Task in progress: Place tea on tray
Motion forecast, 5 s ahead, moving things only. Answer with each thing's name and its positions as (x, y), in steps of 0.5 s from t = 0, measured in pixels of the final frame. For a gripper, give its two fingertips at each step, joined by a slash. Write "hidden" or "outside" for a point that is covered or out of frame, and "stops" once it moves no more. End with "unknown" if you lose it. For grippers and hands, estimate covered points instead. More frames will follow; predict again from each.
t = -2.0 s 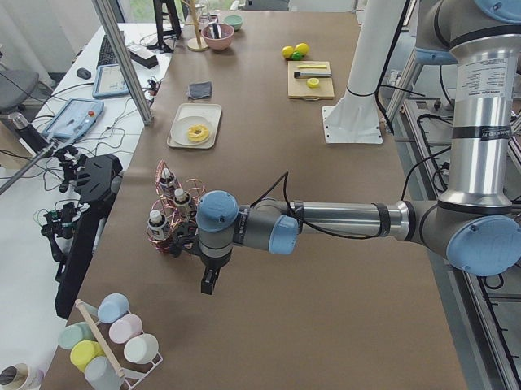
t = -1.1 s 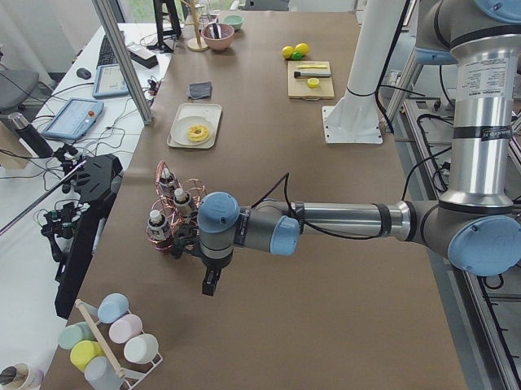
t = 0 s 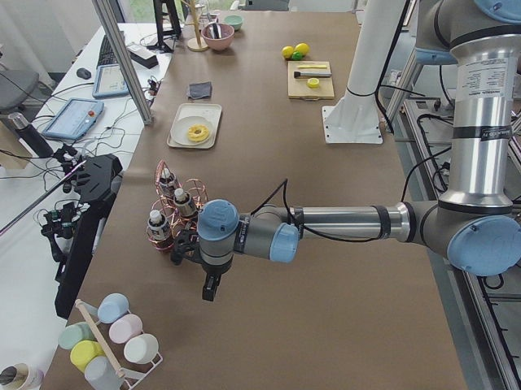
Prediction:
left gripper: (208, 300)/(209, 295) (206, 299)/(208, 294) (205, 289)/(207, 284) (206, 267)/(207, 262) (206, 248)/(208, 243) (208, 238)/(209, 232) (209, 228)/(210, 222) (210, 221)/(211, 215) (205, 216)/(207, 210) (197, 208)/(199, 203) (188, 206)/(191, 199)

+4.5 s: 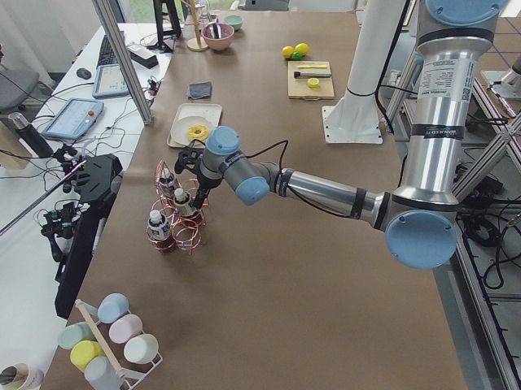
tea bottle with white cap: (187, 209) (187, 209) (187, 209) (187, 209) (187, 209) (187, 203) (187, 195) (182, 188) (185, 173) (188, 158) (204, 139)
left gripper: (196, 208)/(199, 202) (187, 206)/(190, 199) (179, 203)/(182, 196) (176, 201)/(179, 194) (176, 199)/(179, 194) (177, 193)/(179, 188) (176, 185)/(178, 180) (169, 174)/(172, 170) (172, 157)/(175, 153) (176, 139)/(179, 135) (194, 120)/(196, 116)

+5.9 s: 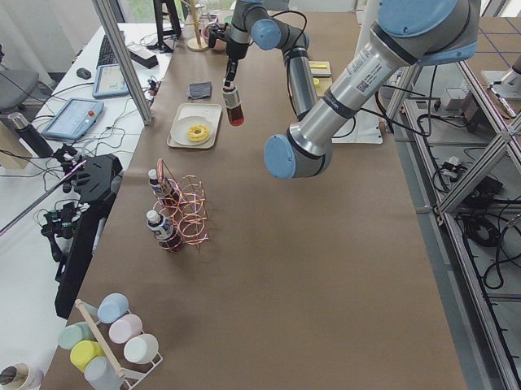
tea bottle with white cap: (233, 105) (241, 104) (250, 104) (256, 104) stops
left gripper: (227, 86)/(229, 83) (237, 87)/(239, 83) (247, 87)/(248, 84) (253, 88)/(255, 85) (254, 90)/(256, 86) (247, 101)/(249, 96) (232, 121)/(234, 117) (216, 142)/(219, 137) (207, 174)/(210, 168) (204, 216)/(206, 209) (208, 248)/(211, 242)

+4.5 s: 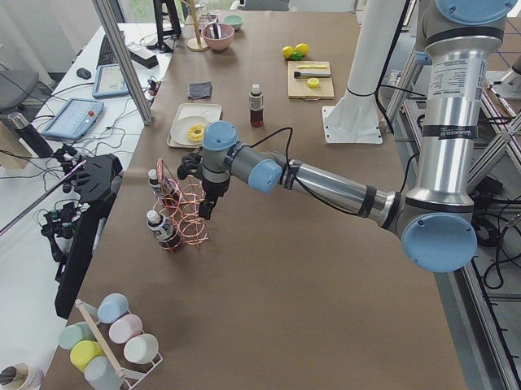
tea bottle with white cap: (256, 107) (256, 107) (256, 107) (256, 107) (256, 107) (256, 107) (256, 107) (256, 107) (253, 103) (245, 95) (238, 86)
left gripper: (204, 219)/(206, 212) (208, 251)/(211, 244) (211, 267)/(214, 260) (214, 281)/(217, 275) (216, 287)/(219, 281) (218, 293)/(221, 286) (220, 296)/(223, 289) (220, 297)/(224, 291) (218, 297)/(221, 291) (215, 297)/(218, 291) (212, 297)/(215, 291)
right gripper: outside (239, 22)/(239, 18) (245, 43)/(244, 39) (250, 66)/(250, 62) (254, 77)/(254, 73) (259, 89)/(259, 84) (257, 92)/(257, 87) (255, 93)/(255, 88) (251, 87)/(251, 83) (243, 79)/(243, 75) (236, 71)/(236, 67)

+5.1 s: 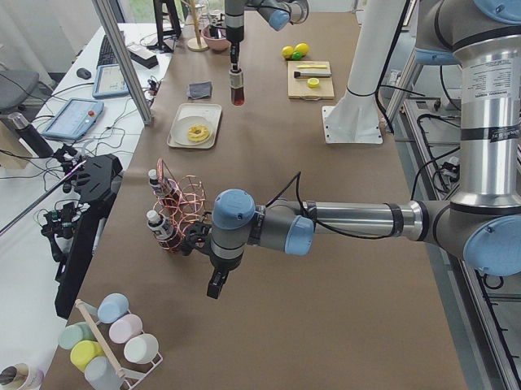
tea bottle with white cap: (237, 85) (219, 85) (201, 84) (198, 89) (197, 96) stops
left gripper: (212, 297)/(215, 291) (201, 293)/(204, 287) (190, 289)/(194, 282) (186, 287)/(189, 281) (183, 286)/(186, 280) (182, 286)/(185, 279) (182, 285)/(185, 279) (182, 285)/(185, 279) (183, 285)/(187, 279) (188, 287)/(191, 280) (192, 288)/(195, 281)
right gripper: (234, 70)/(234, 66) (215, 70)/(215, 65) (195, 69)/(196, 65) (192, 75)/(193, 71) (191, 81)/(192, 77) (191, 82)/(192, 78) (193, 77)/(193, 73) (199, 66)/(199, 62) (203, 58)/(203, 54) outside outside

